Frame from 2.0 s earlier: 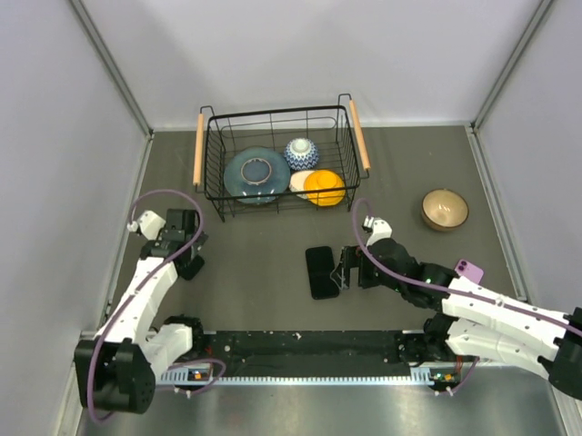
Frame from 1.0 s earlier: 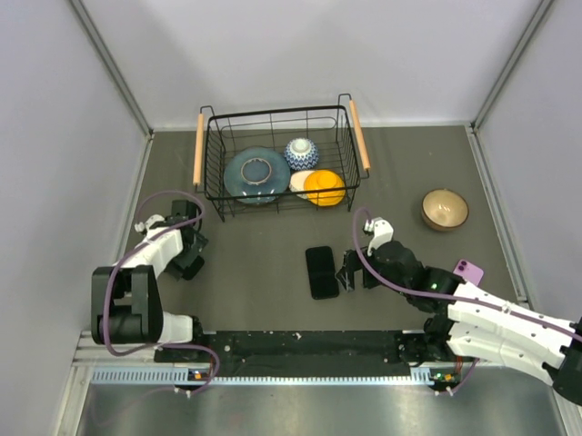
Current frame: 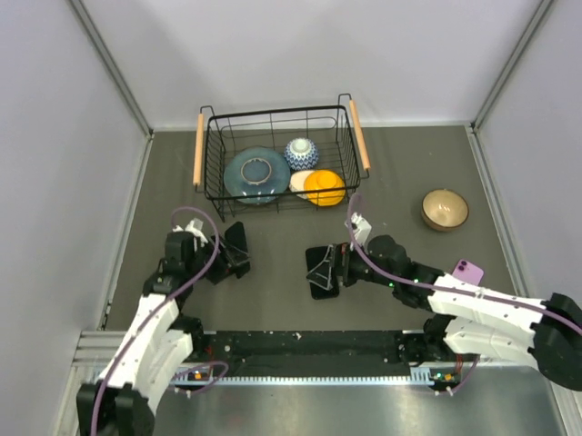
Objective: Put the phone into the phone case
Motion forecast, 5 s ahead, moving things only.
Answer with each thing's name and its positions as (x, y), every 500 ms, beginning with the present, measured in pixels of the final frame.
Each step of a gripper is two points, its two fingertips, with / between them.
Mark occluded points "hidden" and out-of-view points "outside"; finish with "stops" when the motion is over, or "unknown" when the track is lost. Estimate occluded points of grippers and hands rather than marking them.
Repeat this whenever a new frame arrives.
black phone case: (237, 249) (270, 265) (275, 266) (302, 271) (287, 291) stops
robot's left gripper: (237, 268)/(249, 257) (267, 282)/(276, 277) (269, 283)/(281, 278) (229, 257)/(252, 248) (186, 257)/(209, 239) (190, 264)/(215, 245) (208, 257)/(234, 245) stops
robot's right gripper: (307, 275)/(326, 269) (282, 268)/(295, 270) (277, 258)/(277, 258) (300, 263)/(300, 263) (275, 284)/(276, 284) (279, 277)/(297, 275) (369, 246)/(398, 256) (443, 253)/(467, 278) (469, 264)/(484, 294) (468, 269)/(480, 300) (461, 265)/(477, 293)

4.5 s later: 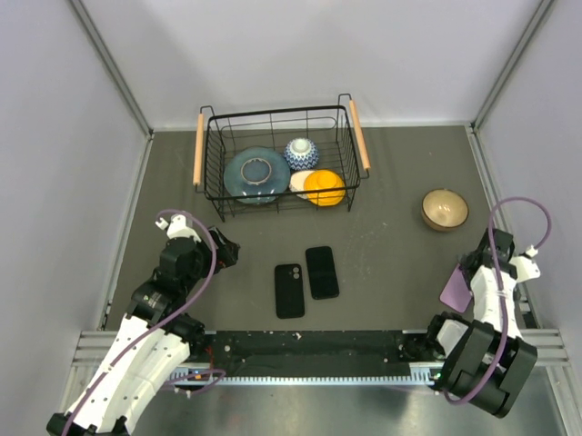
purple phone: (461, 286) (461, 286) (457, 283) (448, 278) (445, 279) (445, 279) (444, 279) (433, 282) (422, 284) stops
robot's right gripper: (467, 270)/(479, 300) (461, 264)/(477, 292) (456, 254)/(475, 280) (437, 240)/(457, 263) (451, 260)/(467, 287) (462, 279)/(470, 297) (462, 285)/(467, 295) (434, 264)/(437, 271) (413, 253)/(425, 264) (408, 217)/(436, 211) (403, 278)/(423, 260)

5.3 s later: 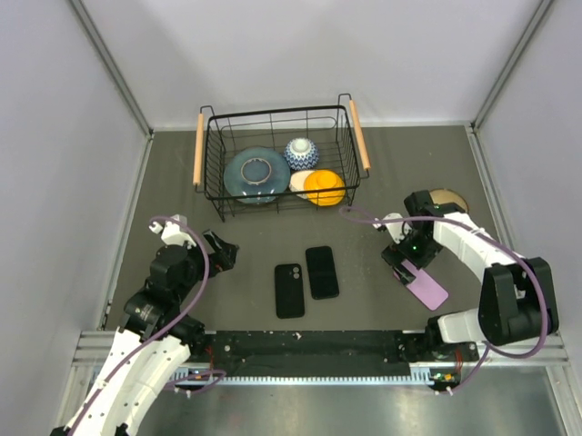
purple phone: (421, 284) (421, 284) (421, 284) (420, 284) (408, 278) (387, 272) (366, 270) (362, 270) (362, 270) (363, 270) (369, 257)
robot's left gripper: (210, 255)/(236, 246) (210, 256)/(236, 246) (209, 256)/(236, 247) (210, 256)/(235, 247) (231, 256)/(250, 253) (254, 258)/(268, 256) (289, 252)/(303, 251) (327, 246)/(342, 246) (343, 252)/(354, 253) (352, 254)/(352, 254) (357, 248)/(357, 248)
robot's right gripper: (404, 284)/(422, 264) (406, 286)/(423, 266) (404, 286)/(421, 267) (404, 285)/(421, 268) (393, 274)/(406, 260) (372, 271)/(384, 256) (352, 268)/(362, 252) (349, 269)/(359, 252) (348, 270)/(358, 252) (348, 271)/(363, 246) (352, 250)/(372, 224)

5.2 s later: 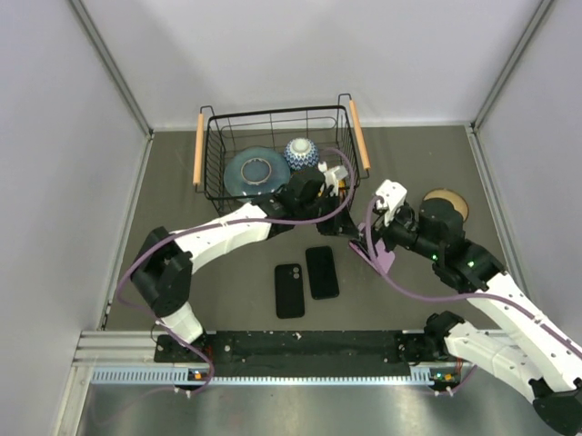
purple phone: (372, 250) (354, 222) (339, 213) (333, 211) (336, 214) (327, 229) (309, 266) (295, 282) (290, 286) stops
robot's left gripper: (359, 234)/(359, 234) (322, 193)/(322, 193) (313, 199)/(313, 199) (315, 207)/(315, 207) (310, 209)/(316, 202) (270, 197)/(289, 187) (255, 242)/(260, 241) (257, 281)/(257, 281) (262, 287)/(262, 287) (266, 292)/(266, 292) (271, 293)/(271, 293)
robot's right gripper: (351, 237)/(371, 212) (357, 224)/(365, 214) (343, 219)/(351, 209) (336, 215)/(341, 209) (339, 212)/(339, 212) (334, 231)/(335, 231) (308, 275)/(308, 275) (294, 288)/(294, 288) (290, 290)/(291, 290) (288, 292)/(289, 292) (284, 292)/(284, 292)

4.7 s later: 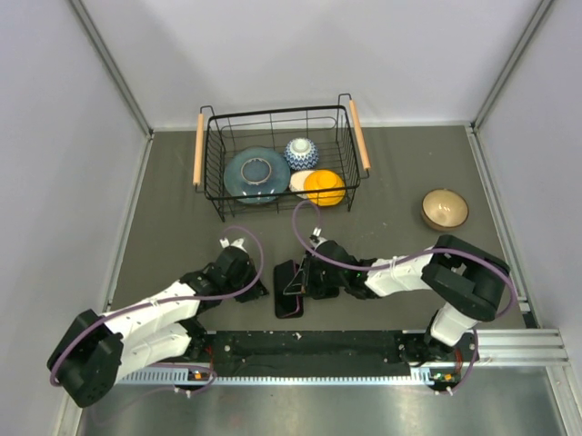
robot's left gripper: (268, 292)/(268, 292) (271, 294)/(271, 294) (269, 296)/(269, 296) (267, 289)/(270, 288) (267, 289)/(274, 287) (268, 296)/(274, 293) (272, 296)/(278, 294) (274, 297)/(277, 295) (269, 289)/(277, 286) stops
robot's right gripper: (286, 292)/(286, 292) (284, 291)/(284, 291) (286, 287)/(293, 290) (295, 281)/(306, 283) (296, 292)/(302, 292) (294, 292)/(299, 293) (296, 290)/(298, 290) (292, 288)/(300, 290) (290, 282)/(304, 282) (288, 286)/(301, 286) (287, 287)/(298, 288)

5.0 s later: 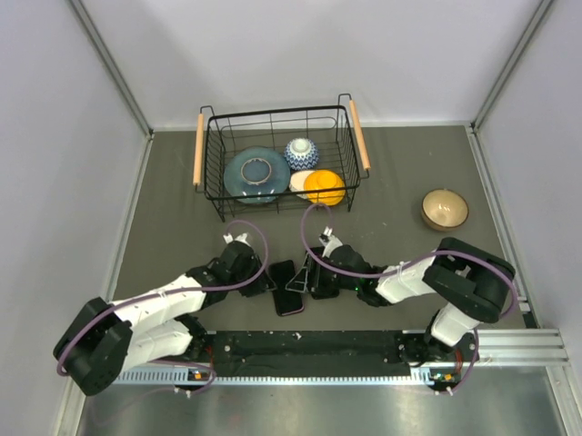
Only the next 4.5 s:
black phone case: (286, 288) (285, 290) (285, 291) (286, 292) (288, 289) (293, 283) (298, 276) (300, 279) (303, 289) (306, 291)
purple phone: (286, 288) (285, 289) (286, 290) (287, 291) (288, 288) (293, 282) (298, 276) (300, 279) (303, 288) (306, 290)
robot's left gripper: (272, 288)/(275, 287) (272, 290)/(274, 289) (273, 293)/(274, 293) (274, 294)/(275, 294) (267, 290)/(282, 287) (274, 277)/(291, 276) (291, 277)/(298, 276) (296, 279)/(297, 279) (300, 291)/(300, 291) (302, 292)/(303, 292)
robot's right gripper: (287, 287)/(298, 288) (285, 288)/(290, 289) (285, 289)/(287, 290) (289, 290)/(292, 291) (295, 287)/(295, 287) (304, 272)/(304, 272) (305, 273)/(305, 273) (309, 274)/(311, 272) (309, 267)/(313, 264) (313, 263)/(313, 263)

